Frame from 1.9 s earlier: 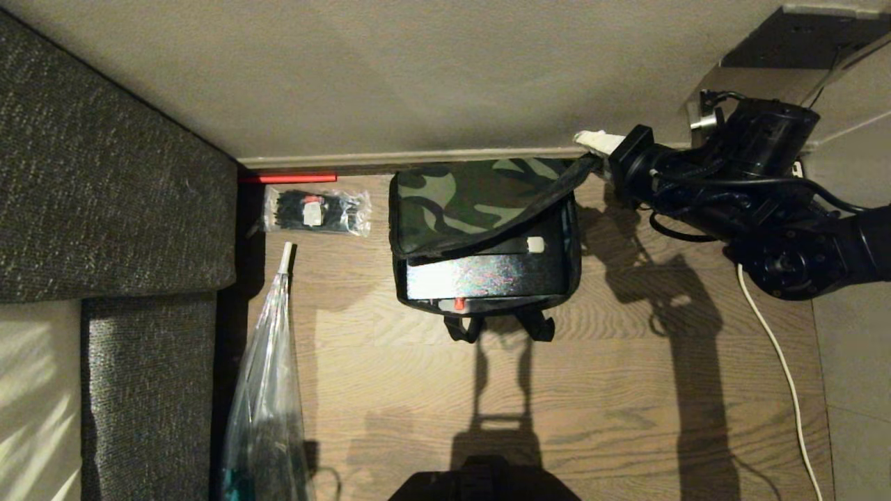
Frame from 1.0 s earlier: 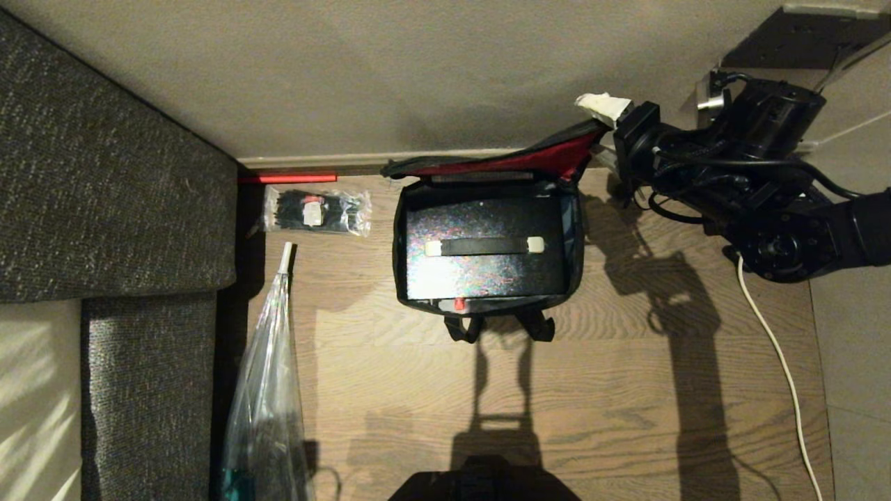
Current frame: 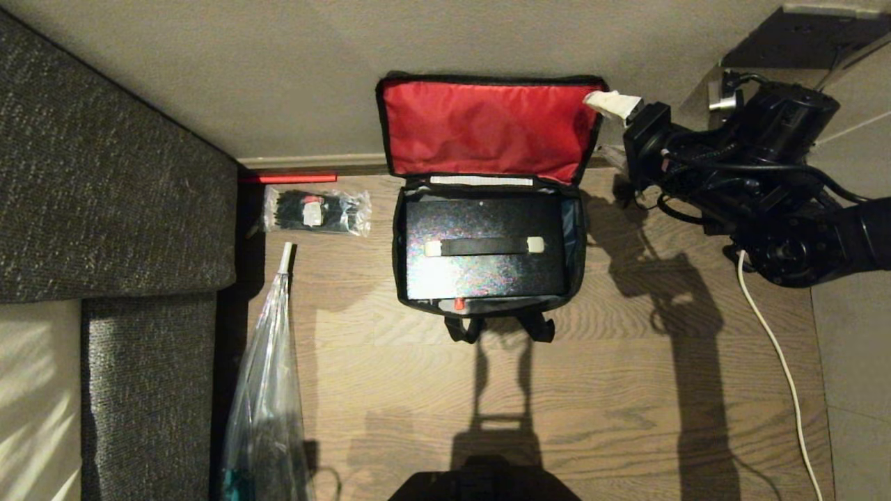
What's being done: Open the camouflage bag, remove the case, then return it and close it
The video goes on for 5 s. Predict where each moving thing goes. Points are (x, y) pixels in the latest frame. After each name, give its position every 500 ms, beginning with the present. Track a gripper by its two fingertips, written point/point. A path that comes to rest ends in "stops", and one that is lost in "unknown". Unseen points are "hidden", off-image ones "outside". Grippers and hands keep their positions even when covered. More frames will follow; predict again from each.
robot's right gripper: (591, 76)/(605, 127) (598, 129)/(605, 150) (664, 275)/(664, 276) (828, 477)/(830, 476) outside outside stops

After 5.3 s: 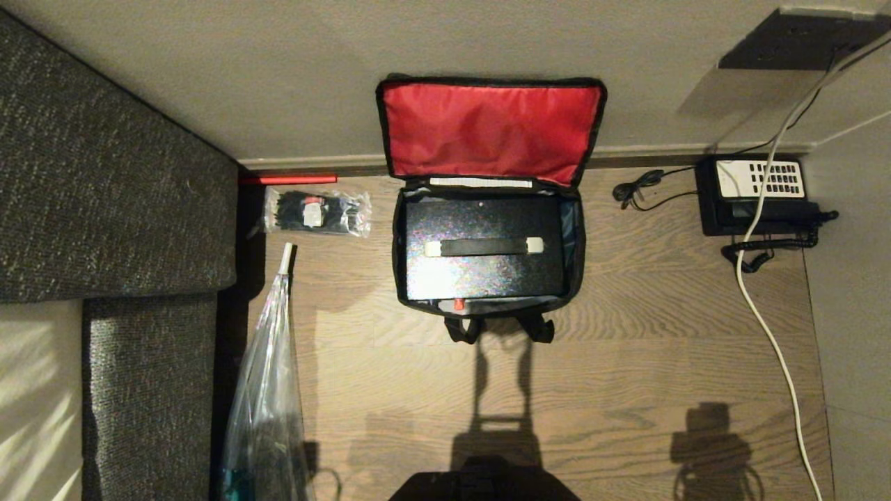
camouflage bag with red lining: (490, 200) (490, 200) (489, 206) (489, 211) (487, 218) (485, 229) (483, 230) (483, 224) stops
black case with handle: (486, 250) (486, 250) (485, 254) (484, 257) (483, 261) (481, 268) (480, 268) (479, 262) stops

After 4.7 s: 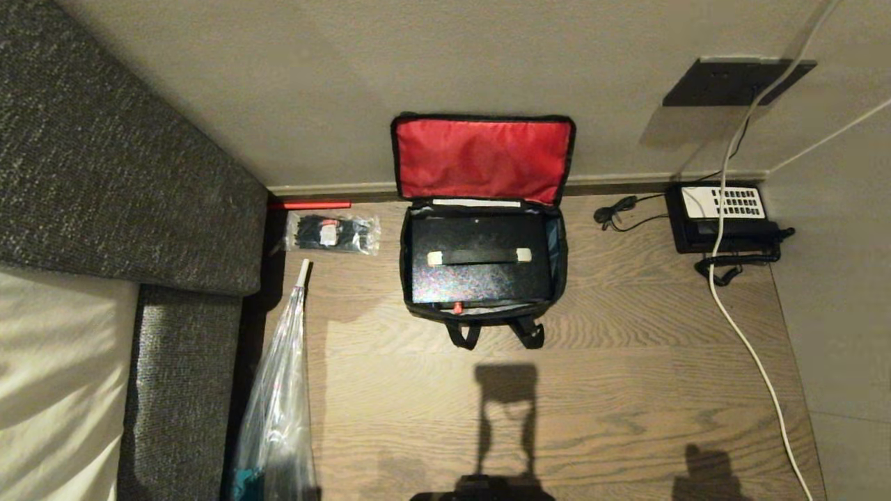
robot's right gripper: outside outside outside outside (716, 297)/(717, 297) (595, 258)/(596, 257) (541, 308)/(567, 293) (522, 296)/(562, 261) (537, 267)/(563, 217) (504, 258)/(528, 209) (489, 264)/(513, 218)

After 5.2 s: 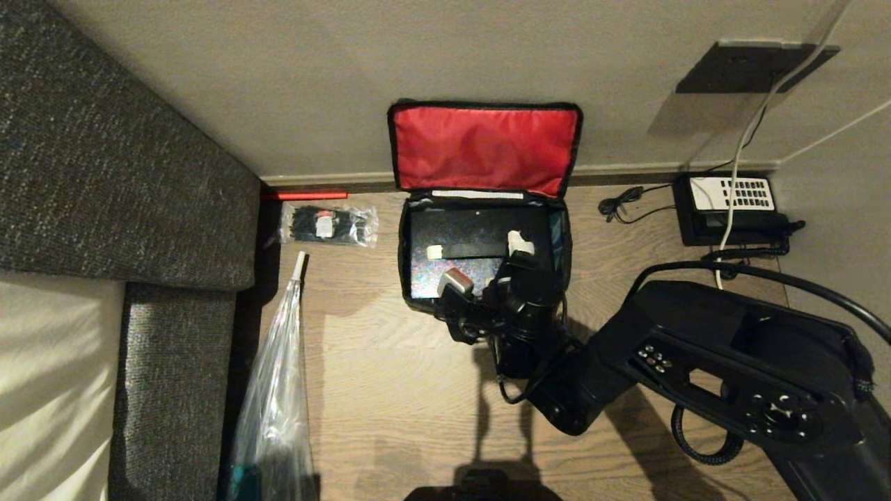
camouflage bag with red lining: (484, 214) (484, 214) (484, 214) (484, 214) (485, 214) (488, 210) (500, 210) (502, 211) (505, 214) (507, 228) (506, 228)
black case with handle: (480, 255) (480, 255) (480, 255) (480, 255) (481, 254) (484, 246) (493, 245) (495, 247) (495, 255) (494, 270) (494, 269)
robot's right gripper: (488, 267)/(510, 221) (482, 266)/(501, 222) (485, 255)/(503, 213) (494, 244)/(510, 204) (496, 250)/(512, 212) (503, 233)/(520, 197) (508, 242)/(518, 220) (510, 239)/(511, 238) (503, 255)/(504, 253) (496, 261)/(497, 259) (494, 270)/(502, 251)

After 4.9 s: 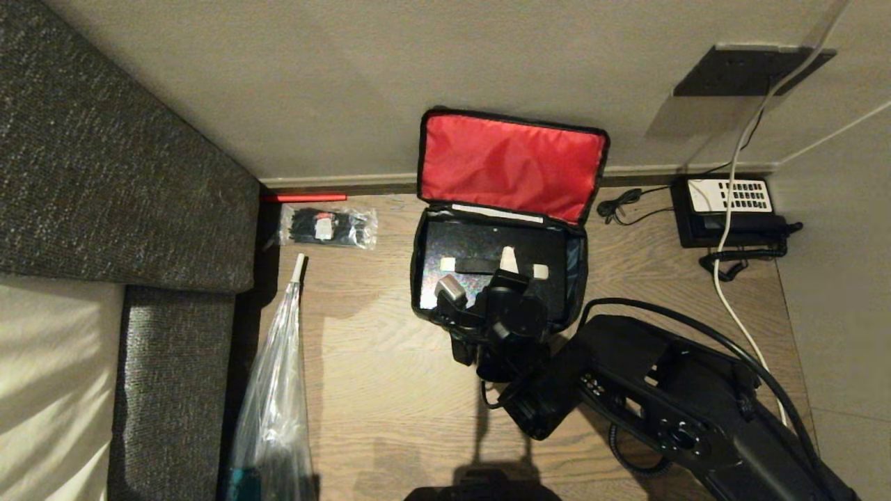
black case with handle: (494, 270) (492, 265) (491, 255) (491, 253) (493, 252) (498, 256) (500, 259) (498, 261) (497, 261) (497, 260) (499, 252)
robot's right gripper: (493, 269)/(501, 251) (494, 258)/(505, 235) (504, 251)/(514, 230) (510, 247)/(511, 245) (509, 238)/(510, 236) (505, 223)/(507, 220) (504, 224)/(506, 221) (495, 252)/(507, 230) (492, 268)/(506, 239) (494, 256)/(509, 226) (514, 243)/(525, 212)

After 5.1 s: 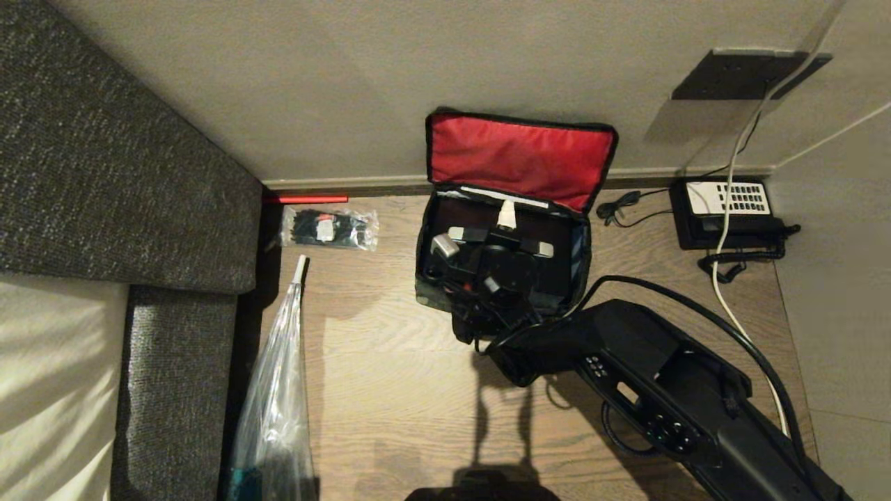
camouflage bag with red lining: (510, 224) (511, 224) (518, 221) (519, 221) (522, 227) (524, 232) (520, 231) (520, 230) (527, 230) (533, 230) (537, 230)
black case with handle: (500, 250) (501, 250) (504, 256) (505, 256) (507, 260) (509, 262) (511, 250) (515, 238) (524, 227) (532, 216) (537, 209)
robot's right gripper: (515, 244)/(526, 214) (519, 247)/(530, 217) (523, 244)/(526, 235) (523, 241)/(524, 237) (521, 231)/(523, 227) (502, 212)/(504, 207) (510, 198)/(512, 192) (517, 180)/(520, 174) (531, 162)/(534, 155) (553, 139)/(557, 131) (591, 126)/(595, 118)

